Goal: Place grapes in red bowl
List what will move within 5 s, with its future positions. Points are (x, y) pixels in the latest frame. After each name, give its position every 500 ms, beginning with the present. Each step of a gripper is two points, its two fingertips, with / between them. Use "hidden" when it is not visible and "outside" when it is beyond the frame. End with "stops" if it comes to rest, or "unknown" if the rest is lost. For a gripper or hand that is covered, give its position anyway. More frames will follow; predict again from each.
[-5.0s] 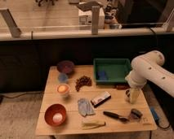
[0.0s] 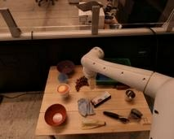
robot's right gripper: (92, 87)/(84, 72) (89, 87)/(82, 72) (87, 87)/(80, 73) (84, 88)/(78, 74) (83, 88)/(77, 75) (82, 89)/(77, 76) (82, 89)/(77, 78) (80, 88)/(76, 80) (78, 83)/(77, 81) (78, 83)/(76, 79) (80, 88)/(75, 78)

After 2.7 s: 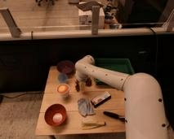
robot's right gripper: (82, 89)/(77, 77) (81, 89)/(76, 79) (79, 88)/(76, 81) (77, 82)/(77, 80) (79, 86)/(76, 79) (80, 88)/(74, 77) (78, 85)/(75, 80) (76, 81)/(75, 79) (77, 84)/(74, 79) (76, 82)/(74, 77) (77, 86)/(73, 77)

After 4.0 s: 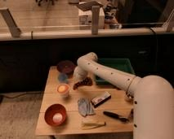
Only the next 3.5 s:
robot's right gripper: (77, 84)/(74, 79) (76, 82)/(74, 77) (77, 86)/(73, 77) (77, 83)/(74, 79) (77, 83)/(73, 77) (81, 86)/(74, 73) (83, 85)/(77, 72) (86, 85)/(80, 72)

